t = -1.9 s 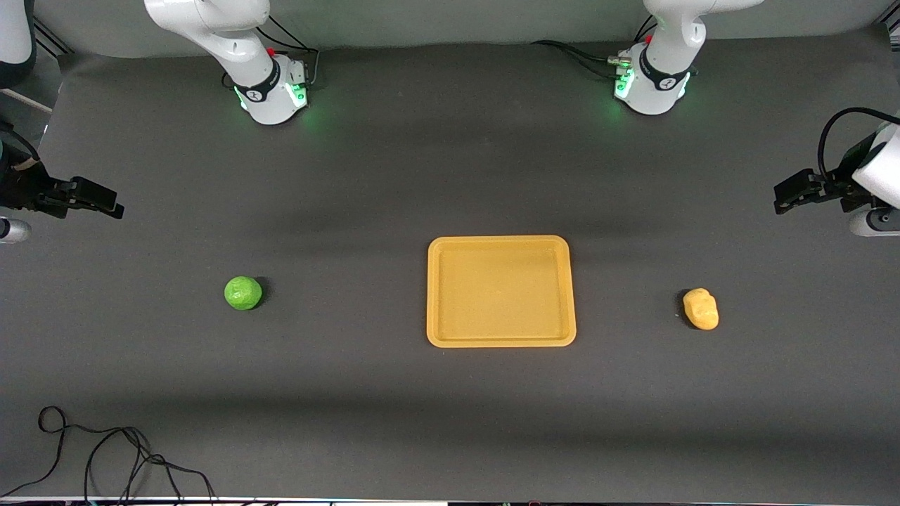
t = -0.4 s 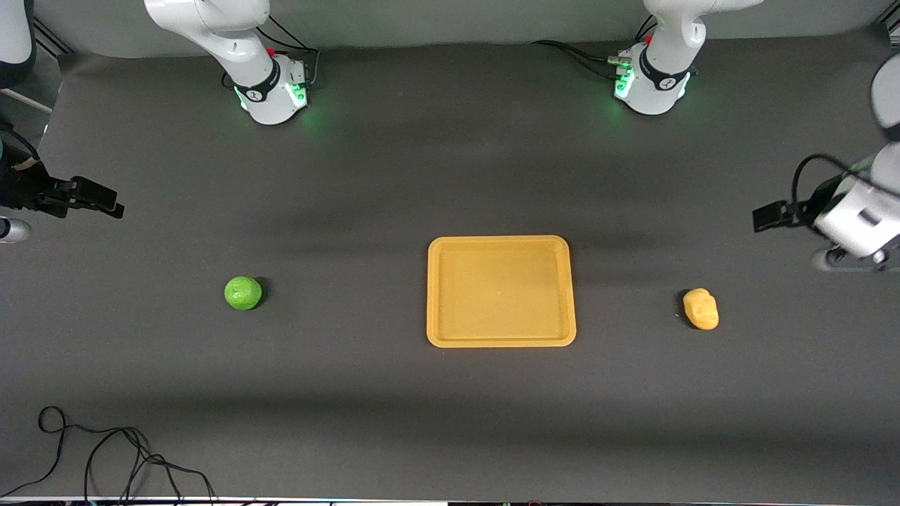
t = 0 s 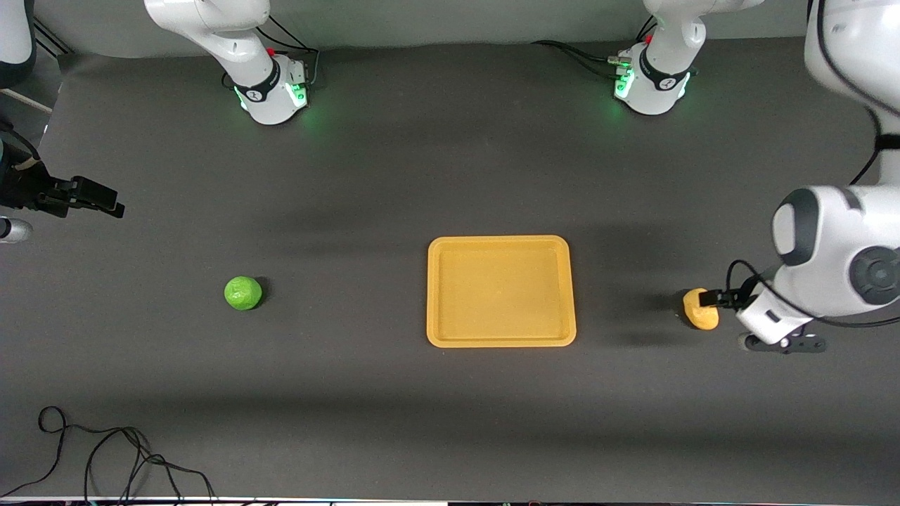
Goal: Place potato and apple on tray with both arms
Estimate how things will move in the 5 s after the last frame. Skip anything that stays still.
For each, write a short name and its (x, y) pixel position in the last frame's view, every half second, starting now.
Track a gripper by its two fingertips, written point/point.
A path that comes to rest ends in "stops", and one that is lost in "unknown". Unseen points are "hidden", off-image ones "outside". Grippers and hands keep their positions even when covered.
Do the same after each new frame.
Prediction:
yellow potato: (700, 308) (700, 308) (698, 307) (666, 298) (635, 289) (604, 281) (584, 283) (564, 285) (547, 287) stops
robot's left gripper: (705, 302)/(750, 303) (681, 316)/(721, 317) (682, 312)/(719, 312) (686, 311)/(711, 311) (691, 286)/(721, 289) (581, 286)/(608, 288) (532, 286)/(555, 286) (535, 287)/(558, 286) (534, 289)/(566, 285) (549, 297)/(587, 290) (701, 274)/(754, 273)
robot's right gripper: (69, 212)/(120, 213) (69, 212)/(120, 213) (69, 212)/(120, 212) (69, 212)/(121, 212) (70, 212)/(121, 212) (71, 212)/(122, 212) (93, 219)/(146, 215) (118, 239)/(167, 235) (177, 273)/(219, 270) (211, 294)/(248, 293) (222, 295)/(258, 294)

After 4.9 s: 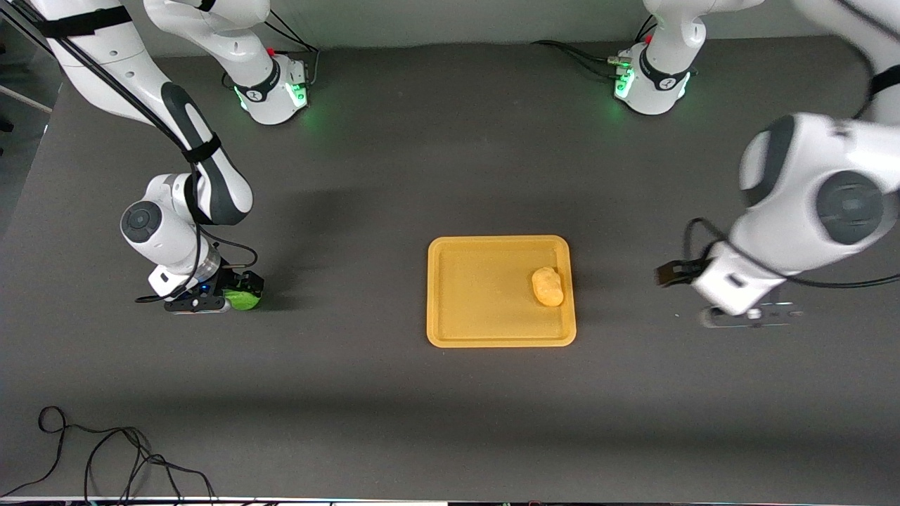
green apple: (242, 292) (239, 295) (192, 288) (234, 275) (338, 275) (442, 274) (493, 277) (491, 282) stops
robot's left gripper: (666, 282)/(717, 279) (792, 251)/(851, 250) (794, 206)/(857, 202) (794, 199)/(854, 193) (788, 202)/(846, 197) stops
robot's right gripper: (221, 295)/(257, 294) (226, 298)/(253, 297) (171, 290)/(204, 288) (231, 277)/(268, 275) (406, 257)/(442, 259) (476, 254)/(508, 254) (476, 281)/(505, 281) (474, 288)/(504, 287) (470, 286)/(509, 287) (419, 264)/(467, 268) (274, 261)/(330, 264)

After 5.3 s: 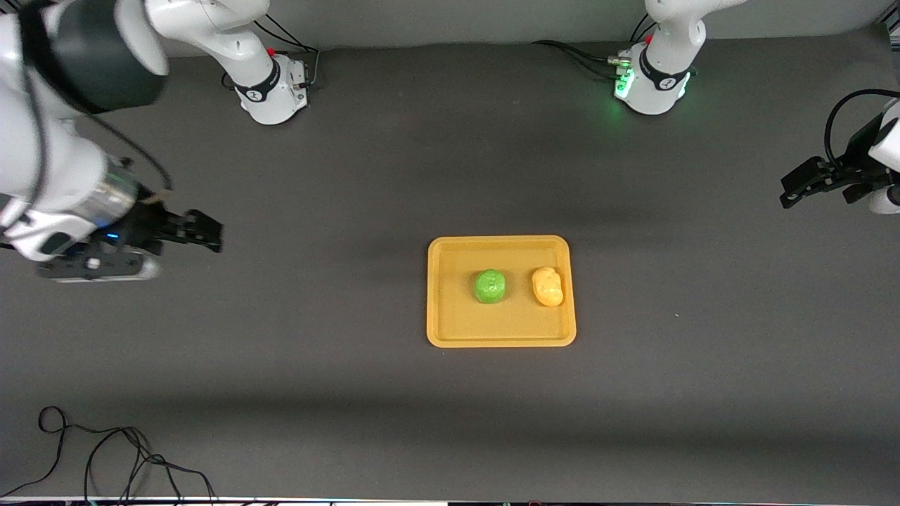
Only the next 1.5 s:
robot's right gripper: (161, 249)/(216, 247) (94, 232)/(146, 230) (61, 232)/(114, 230) (66, 231)/(119, 228)

